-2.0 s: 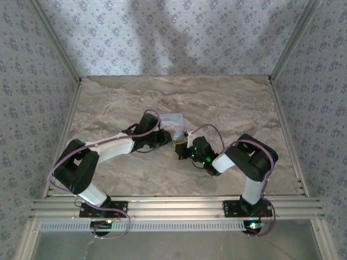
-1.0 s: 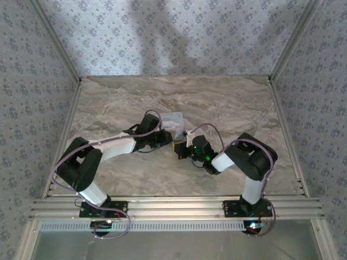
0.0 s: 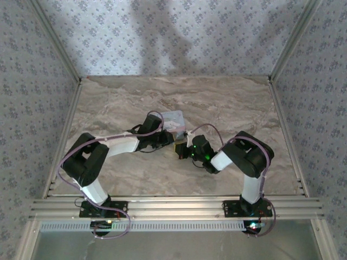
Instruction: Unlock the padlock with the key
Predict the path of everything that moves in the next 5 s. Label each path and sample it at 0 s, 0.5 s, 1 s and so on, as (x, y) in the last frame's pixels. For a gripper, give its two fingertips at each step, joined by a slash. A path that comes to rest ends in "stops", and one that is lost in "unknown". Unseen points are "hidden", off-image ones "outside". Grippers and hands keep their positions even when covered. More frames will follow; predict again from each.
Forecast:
robot's left gripper: (171, 142)/(173, 141) (172, 142)/(174, 141) (167, 147)/(175, 143) (160, 152)/(166, 146) (165, 148)/(168, 143) (166, 148)/(169, 143) (169, 145)/(170, 143) stops
robot's right gripper: (174, 145)/(175, 145) (175, 146)/(176, 146) (176, 147)/(176, 147) (173, 151)/(173, 151) (171, 151)/(172, 151) (171, 151)/(171, 151) (170, 149)/(172, 149) (174, 146)/(182, 145) (181, 143)/(193, 133) (176, 159)/(182, 142) (171, 157)/(175, 146)

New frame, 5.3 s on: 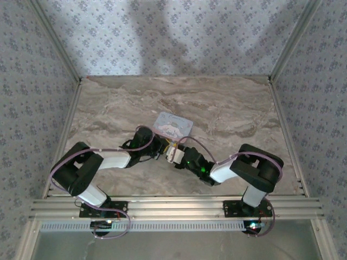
light blue tin box: (172, 129) (172, 129) (172, 129) (172, 129) (172, 128) (172, 128) (172, 128) (172, 128) (170, 128) (167, 128) (165, 128)
robot's left gripper: (169, 145)/(169, 144) (169, 145)/(170, 144) (169, 144)/(169, 144) (170, 143)/(170, 143) (170, 144)/(170, 143) (165, 143)/(168, 138) (140, 122)/(149, 114) (148, 119)/(158, 113) (157, 118)/(165, 114) (151, 120)/(157, 117) (144, 126)/(149, 122)

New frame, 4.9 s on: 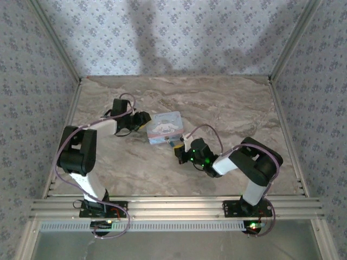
small blue padlock: (171, 143) (171, 145) (170, 147) (169, 148) (169, 148) (169, 148) (169, 147) (171, 146) (177, 141) (184, 141) (192, 153)
small silver key: (175, 148) (173, 151) (171, 153) (170, 153) (168, 154) (167, 153) (167, 152) (169, 150) (175, 145) (183, 144) (191, 157)
robot's left gripper: (146, 124)/(151, 120) (143, 128)/(148, 124) (142, 130)/(147, 126) (142, 131)/(147, 127) (142, 131)/(148, 127) (142, 131)/(148, 127) (142, 131)/(147, 127) (143, 131)/(149, 127) (143, 132)/(150, 127) (135, 130)/(145, 124) (110, 123)/(124, 118)
robot's right gripper: (174, 148)/(175, 148) (175, 150)/(177, 150) (175, 148)/(182, 145) (170, 147)/(175, 145) (169, 146)/(172, 145) (168, 144)/(169, 144) (170, 144)/(170, 144) (173, 142)/(173, 142) (178, 137)/(179, 137) (186, 137)/(187, 137) (200, 153)/(201, 153)

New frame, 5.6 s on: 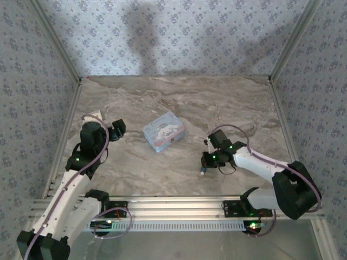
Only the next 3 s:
robot's left gripper: (104, 125)/(120, 121) (104, 124)/(120, 120) (98, 118)/(116, 115) (96, 129)/(113, 126) (103, 127)/(119, 127) (99, 124)/(117, 123) unknown
robot's right gripper: (203, 164)/(203, 164) (202, 157)/(207, 157) (220, 128)/(238, 130) (235, 130)/(254, 133) (232, 127)/(250, 128) (231, 123)/(249, 123) unknown

